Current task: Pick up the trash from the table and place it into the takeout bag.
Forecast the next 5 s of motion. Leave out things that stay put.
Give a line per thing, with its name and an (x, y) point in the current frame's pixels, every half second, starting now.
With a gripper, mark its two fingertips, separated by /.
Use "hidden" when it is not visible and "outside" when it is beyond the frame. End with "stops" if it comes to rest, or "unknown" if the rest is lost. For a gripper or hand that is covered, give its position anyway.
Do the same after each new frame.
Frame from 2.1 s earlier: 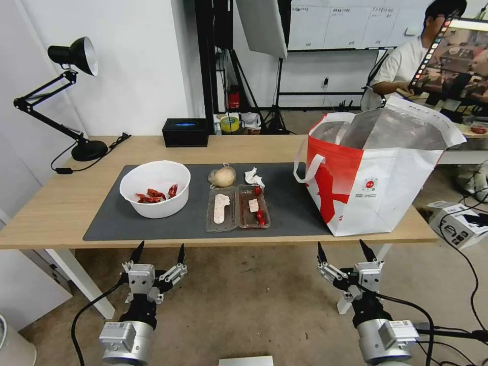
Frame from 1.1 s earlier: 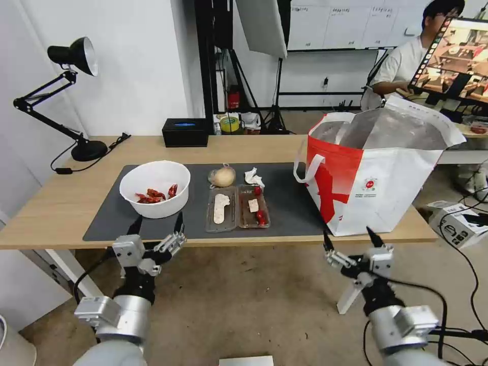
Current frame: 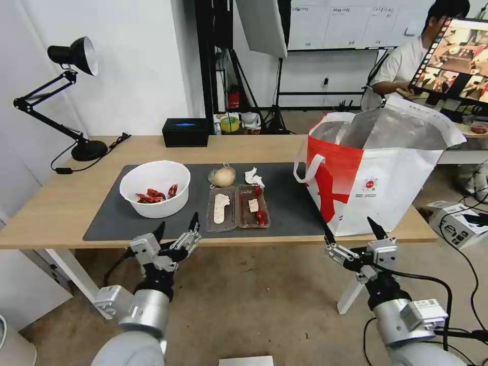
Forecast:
clear plastic clamshell food box: (238, 208) (238, 208) (238, 208) (238, 208) (238, 208) (238, 208) (239, 206) (245, 203) (250, 201) stops
robot's left gripper: (166, 226)/(199, 214) (213, 236)/(227, 210) (230, 231)/(245, 207) (232, 234)/(249, 212) (230, 235)/(247, 213) (226, 232)/(241, 209) (223, 222)/(237, 199) (226, 208)/(237, 184) (240, 205)/(253, 182) (249, 202)/(271, 186) (253, 193)/(268, 201)
robot's right gripper: (369, 220)/(325, 225) (370, 221)/(326, 227) (373, 223)/(329, 228) (373, 224)/(330, 228) (373, 224)/(330, 228) (373, 225)/(330, 229) (372, 226)/(329, 230) (373, 226)/(330, 230) (379, 229)/(334, 232) (387, 232)/(339, 235) (372, 227)/(333, 226)

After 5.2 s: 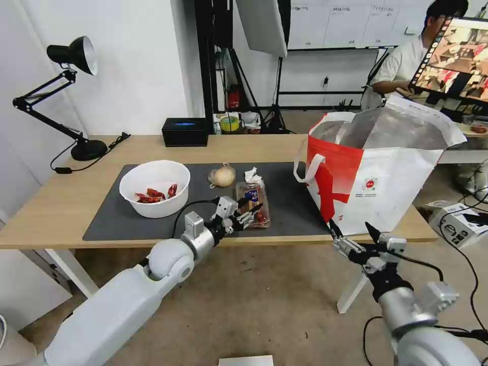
clear plastic clamshell food box: (252, 204) (252, 204) (252, 204) (252, 204) (252, 204) (252, 204) (251, 204) (249, 205) (245, 206) (250, 190) (273, 154)
robot's left gripper: (251, 199)/(261, 205) (252, 208)/(252, 208) (252, 210)/(252, 210) (252, 211)/(252, 211) (252, 212)/(252, 212) (251, 211)/(251, 211) (252, 212)/(252, 212) (251, 210)/(251, 210) (245, 209)/(245, 210) (217, 207)/(217, 207) (195, 219)/(212, 227)
robot's right gripper: (365, 225)/(330, 221) (334, 203)/(307, 196) (299, 203)/(276, 195) (283, 202)/(260, 192) (272, 198)/(250, 188) (264, 204)/(241, 194) (260, 206)/(238, 196) (254, 206)/(239, 199) (250, 204)/(246, 203) (251, 200)/(251, 199) (275, 128)/(275, 128)

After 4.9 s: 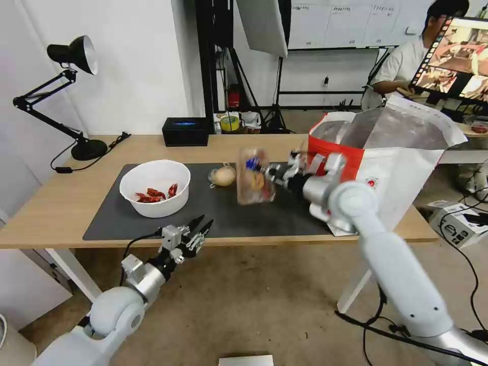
clear plastic clamshell food box: (255, 176) (324, 94) (354, 108) (363, 126) hidden hidden hidden hidden hidden hidden hidden
robot's left gripper: (200, 218)/(212, 223) (190, 219)/(216, 231) (196, 219)/(223, 231) (196, 221)/(223, 233) (194, 220)/(222, 232) (189, 215)/(217, 227) (166, 216)/(195, 227) (153, 227)/(182, 237) (147, 237)/(176, 245) (145, 239)/(175, 247) (150, 238)/(180, 246)
robot's right gripper: (261, 156)/(261, 156) (332, 83)/(332, 83) (377, 102)/(377, 102) (369, 123)/(369, 123) (373, 131)/(360, 121) (350, 116)/(320, 114) (315, 184)/(285, 201) (325, 219)/(293, 229) (316, 238)/(286, 245) (311, 243)/(281, 249) (295, 218)/(264, 227)

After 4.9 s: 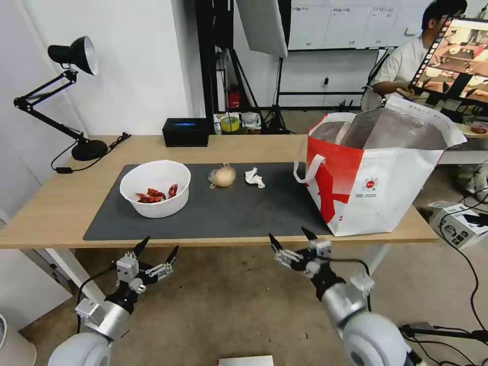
crumpled white tissue: (254, 178) (254, 178) (254, 178) (254, 178) (254, 178) (254, 178) (254, 176) (257, 166) (279, 134) (300, 102) (345, 100)
robot's right gripper: (299, 224)/(268, 232) (272, 198)/(242, 208) (274, 174)/(246, 176) (272, 171)/(245, 171) (266, 179)/(240, 180) (268, 180)/(242, 180) (262, 180)/(247, 180) (253, 177)/(253, 177) (253, 160)/(253, 160) (297, 108)/(296, 108) (356, 105)/(356, 105)

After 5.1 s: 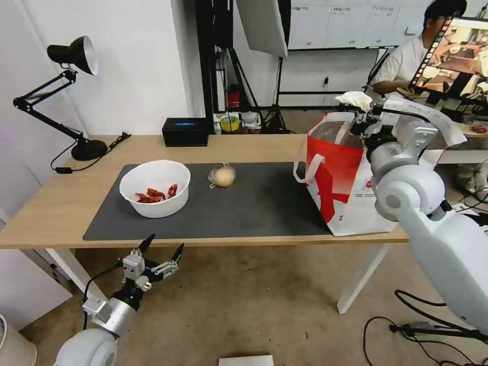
crumpled white tissue: (355, 101) (353, 113) hidden hidden hidden hidden hidden hidden hidden hidden hidden
robot's right gripper: (358, 109)/(358, 109) (369, 121)/(353, 119) (380, 123)/(345, 120) (373, 121)/(336, 117) (344, 109)/(309, 109) (300, 172)/(270, 185) (319, 227)/(286, 232) (321, 239)/(288, 244) (320, 243)/(287, 248) (314, 244)/(281, 250) (266, 188)/(238, 197)

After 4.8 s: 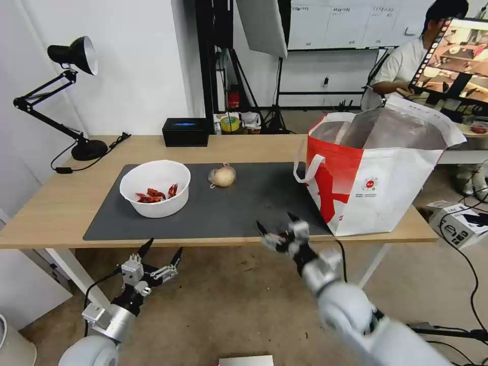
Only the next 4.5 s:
bun in clear plastic wrap: (223, 176) (223, 176) (223, 176) (223, 176) (223, 176) (222, 176) (223, 173) (241, 158) (276, 127) (343, 110)
robot's left gripper: (152, 240)/(182, 248) (148, 240)/(178, 248) (142, 238)/(172, 247) (147, 237)/(177, 246) (148, 238)/(178, 248) (149, 240)/(179, 249) (151, 238)/(181, 248) (152, 237)/(183, 247) (155, 238)/(186, 249) (164, 239)/(194, 250)
robot's right gripper: (283, 208)/(254, 217) (251, 169)/(224, 178) (236, 166)/(211, 173) (234, 166)/(210, 173) (235, 169)/(212, 175) (229, 172)/(214, 177) (224, 172)/(221, 173) (242, 156)/(240, 157) (282, 119)/(279, 120) (356, 102)/(353, 103)

